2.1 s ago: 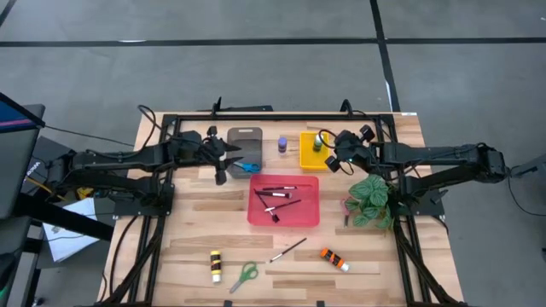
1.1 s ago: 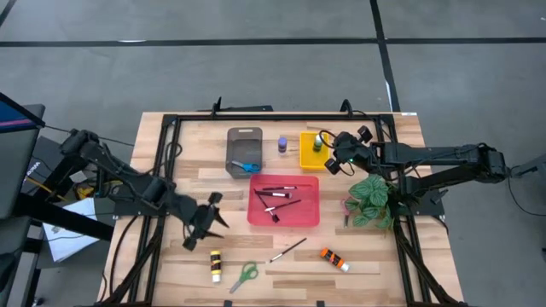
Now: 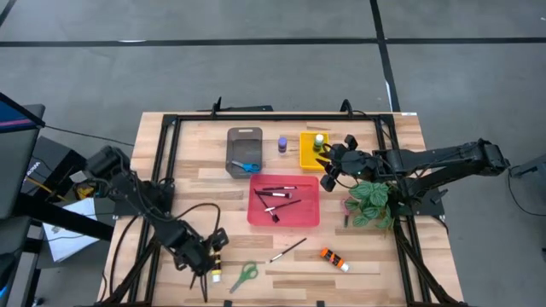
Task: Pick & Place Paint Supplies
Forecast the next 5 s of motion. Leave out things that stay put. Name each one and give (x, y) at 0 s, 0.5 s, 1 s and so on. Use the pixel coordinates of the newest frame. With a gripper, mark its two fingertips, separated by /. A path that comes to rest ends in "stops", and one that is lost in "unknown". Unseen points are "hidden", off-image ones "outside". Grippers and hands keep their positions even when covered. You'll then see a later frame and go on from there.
yellow paint bottle: (216, 266) (218, 266) (218, 264) (216, 264) (216, 264) (216, 265) (216, 265) (217, 265) (219, 263) (230, 244) (248, 217)
robot's left gripper: (217, 251)/(205, 258) (226, 251)/(214, 256) (220, 237)/(208, 242) (215, 234)/(207, 248) (230, 246)/(219, 242) (228, 255)/(219, 250) (226, 260)/(217, 256) (225, 257)/(217, 254) (223, 252)/(217, 251) (229, 233)/(224, 238) (244, 207)/(243, 215)
robot's right gripper: (316, 159)/(319, 155) (316, 159)/(319, 154) (316, 161)/(318, 157) (316, 162)/(319, 157) (315, 163)/(317, 159) (315, 174)/(317, 169) (317, 180)/(319, 174) (320, 182)/(321, 177) (320, 185)/(321, 179) (320, 188)/(320, 182) (316, 191)/(317, 185)

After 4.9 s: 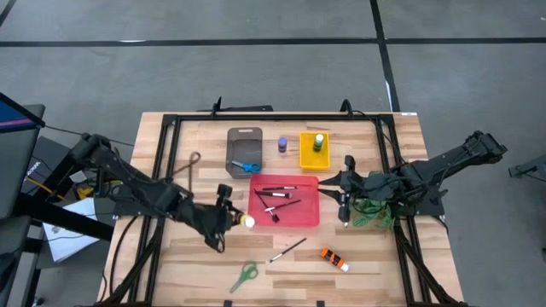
yellow paint bottle: (244, 219) (263, 209) (282, 199) (284, 198) (288, 202) (288, 202) (288, 202) (300, 191) (311, 170) (316, 151) (316, 151)
robot's left gripper: (243, 213)/(241, 221) (257, 179)/(258, 187) (282, 190)/(282, 198) (286, 191)/(287, 199) (288, 196)/(289, 204) (290, 195)/(290, 203) (290, 196)/(290, 205) (274, 166)/(277, 179) (262, 165)/(265, 179) (249, 162)/(253, 176) (249, 163)/(252, 175)
robot's right gripper: (317, 190)/(318, 184) (302, 201)/(302, 193) (288, 208)/(290, 191) (286, 209)/(287, 192) (284, 209)/(286, 192) (285, 209)/(286, 193) (285, 205)/(286, 198) (293, 197)/(294, 190) (311, 166)/(314, 160) (315, 144)/(319, 140) (313, 148)/(317, 144)

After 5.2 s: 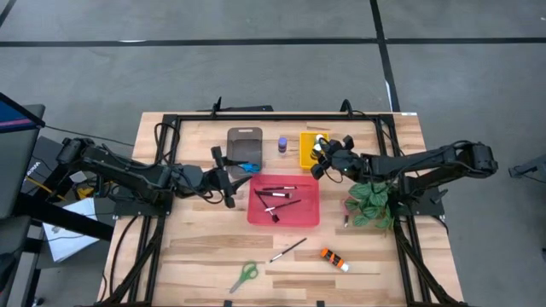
robot's right gripper: (314, 148)/(318, 145) (318, 150)/(323, 147) (319, 151)/(324, 147) (319, 152)/(323, 148) (319, 151)/(323, 148) (317, 153)/(321, 149) (316, 153)/(320, 149) (314, 154)/(322, 148) (319, 152)/(327, 146) (320, 162)/(326, 155) (325, 184)/(329, 178)

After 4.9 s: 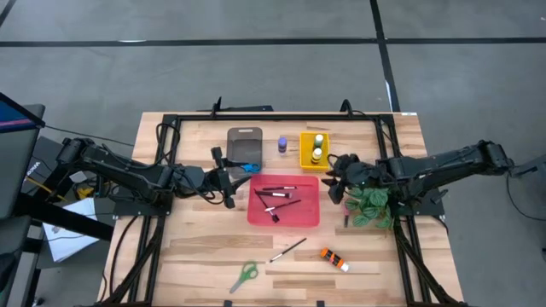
robot's right gripper: (322, 180)/(325, 174) (325, 198)/(330, 193) (317, 203)/(321, 198) (317, 230)/(319, 223) (331, 236)/(334, 230) (342, 226)/(345, 221) (343, 216)/(346, 211) (351, 216)/(354, 212) (353, 221)/(357, 217) (347, 221)/(351, 217) (341, 220)/(345, 216)

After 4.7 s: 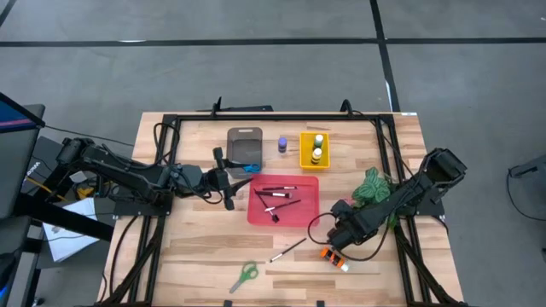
pink scissors: (350, 212) (350, 212) (350, 212) (351, 212) hidden (339, 235) hidden hidden hidden (344, 240) (344, 238)
robot's right gripper: (344, 221)/(348, 217) (340, 219)/(345, 215) (340, 222)/(344, 218) (342, 222)/(347, 218) (347, 237)/(351, 233) (348, 248)/(351, 243) (336, 238)/(339, 233) (343, 239)/(347, 234) (352, 244)/(356, 239) (350, 235)/(355, 232) (346, 227)/(352, 225)

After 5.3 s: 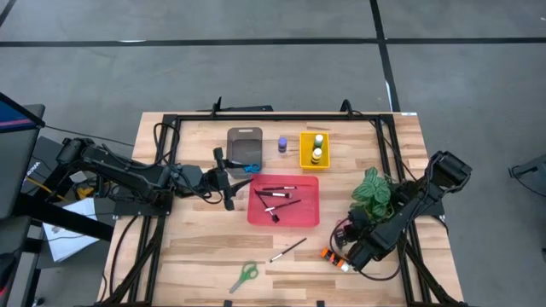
pink scissors: (344, 237) (344, 237) (344, 237) (343, 236) (338, 230) (327, 218) (308, 187) (281, 169) (267, 156) (263, 147) (259, 143)
robot's left gripper: (251, 166)/(253, 179) (252, 168)/(254, 180) (252, 168)/(254, 181) (252, 168)/(254, 180) (252, 168)/(254, 180) (249, 163)/(252, 175) (245, 156)/(249, 167) (248, 159)/(252, 173) (252, 158)/(257, 174) (250, 141)/(257, 156) (250, 136)/(256, 150)
robot's right gripper: (347, 227)/(352, 225) (348, 228)/(354, 226) (348, 228)/(353, 226) (348, 226)/(348, 226) (342, 220)/(342, 220) (327, 206)/(327, 206) (305, 171)/(305, 171) (279, 151)/(279, 151) (269, 147)/(269, 147) (264, 139)/(264, 139) (260, 135)/(260, 135)

